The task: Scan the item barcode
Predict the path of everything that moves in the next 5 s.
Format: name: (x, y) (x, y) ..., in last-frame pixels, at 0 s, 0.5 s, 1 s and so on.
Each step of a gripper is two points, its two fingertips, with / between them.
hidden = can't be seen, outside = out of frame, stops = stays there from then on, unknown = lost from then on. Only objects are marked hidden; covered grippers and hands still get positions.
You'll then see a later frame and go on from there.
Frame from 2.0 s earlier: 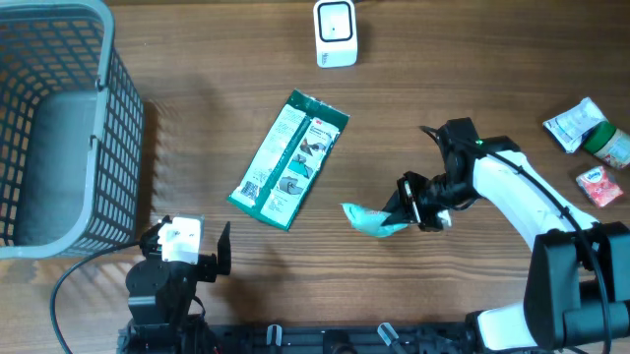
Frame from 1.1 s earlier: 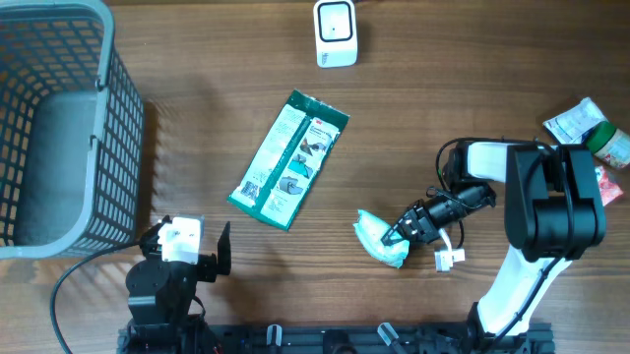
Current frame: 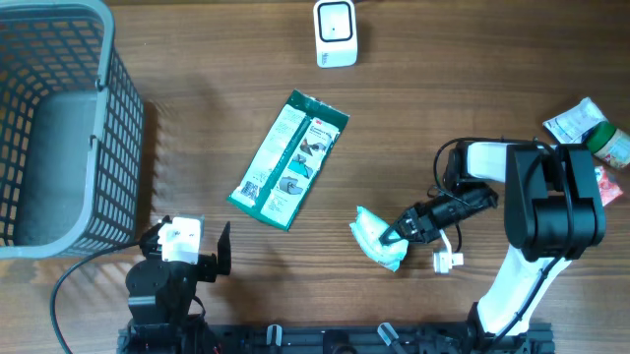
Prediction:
small teal wipes packet: (379, 239) (380, 245) (372, 218) (338, 104) (313, 24) (318, 39) (389, 67) (528, 141) (567, 185) hidden hidden
small pink packet: (600, 186) (600, 186) (600, 186) (600, 186) (600, 186) (600, 186) (600, 186) (606, 187) (615, 189) stops
robot's right gripper: (382, 240)/(382, 240) (384, 244)/(384, 244) (387, 251)/(388, 252) (349, 182)/(350, 185) outside (322, 34)/(322, 36) (402, 49)/(402, 51) (558, 136)/(561, 145) (509, 86)/(522, 134) (327, 104)/(362, 137) (299, 140)/(334, 168)

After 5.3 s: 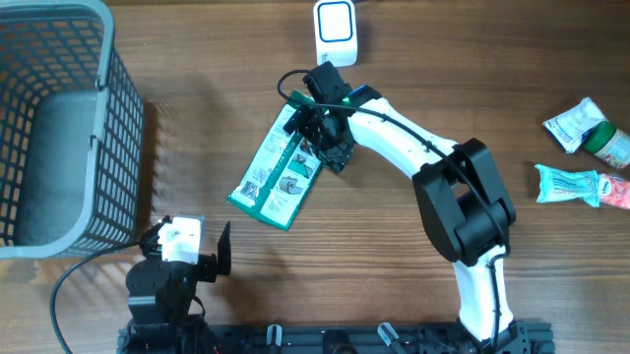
large green and white pouch: (288, 159) (287, 159) (286, 158) (286, 158) (286, 161) (320, 142) (347, 150) (360, 168) (366, 177) (371, 175) (379, 190)
robot's right gripper: (289, 137)/(322, 165) (303, 161)/(339, 185) (295, 147)/(330, 172) (293, 142)/(330, 164) (314, 154)/(315, 154) (346, 120)/(347, 121) (366, 126)/(366, 126) (384, 150)/(429, 160) (363, 155)/(404, 173) (371, 164)/(397, 171) (384, 179)/(386, 180)

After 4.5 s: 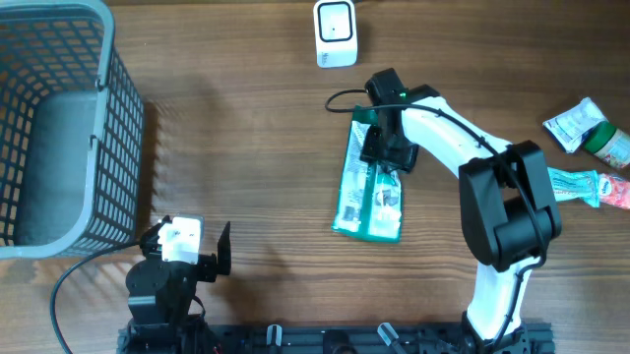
large green and white pouch: (371, 175) (380, 191) (380, 153) (383, 112) (386, 46) (383, 12) (376, 8) (344, 5) (333, 9) (333, 17) (347, 26)
robot's right gripper: (373, 164)/(392, 169) (385, 180)/(387, 181) (403, 135)/(405, 137) (411, 131)/(413, 133) outside outside outside outside (337, 2)/outside (330, 22)/(332, 19) (354, 37)/(355, 34)

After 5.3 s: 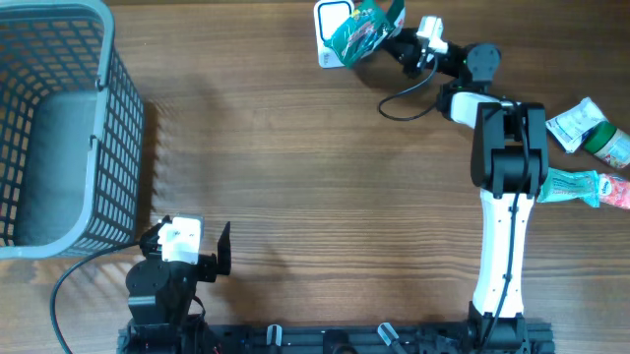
large green and white pouch: (365, 30) (361, 11) (425, 47) (505, 96) (569, 119) (535, 66) (531, 76) (544, 90) stops
small pink packet: (615, 191) (615, 191) (615, 191) (615, 191) (615, 191) (615, 191) (615, 191) hidden (611, 204) stops
white sachet: (575, 125) (575, 125) (575, 125) (575, 125) (575, 125) (573, 125) (576, 127) (589, 136) (597, 142) stops
jar with green lid: (610, 145) (610, 145) (610, 145) (610, 147) (609, 147) hidden (609, 151) hidden (628, 176) stops
robot's right gripper: (376, 38)/(377, 35) outside outside (628, 62)/outside (615, 100)/(616, 102) (544, 26)/(546, 27) (538, 73)/(539, 74) (562, 70)/(590, 102) outside (515, 133)/(581, 112) (483, 205)/(558, 166)

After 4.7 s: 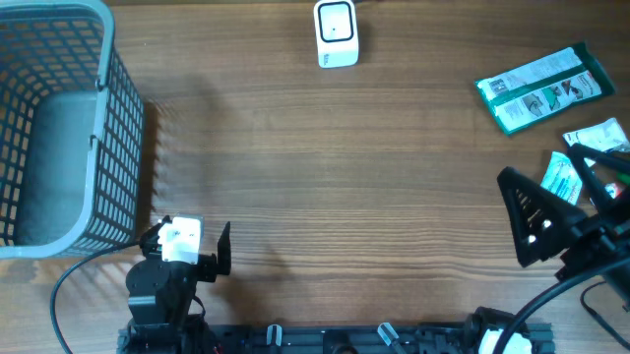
robot's left gripper: (173, 217)/(225, 224) (173, 217)/(225, 225) (173, 217)/(225, 224) (173, 217)/(225, 225) (173, 217)/(225, 225) (173, 217)/(225, 225) (173, 217)/(225, 225) (173, 217)/(225, 224) (155, 184)/(214, 190) (164, 184)/(220, 190) (161, 187)/(215, 188)
robot's right gripper: (501, 172)/(568, 147) (464, 240)/(541, 192) (422, 234)/(478, 189) (423, 212)/(480, 177) (410, 206)/(460, 174) (437, 188)/(490, 176) stops

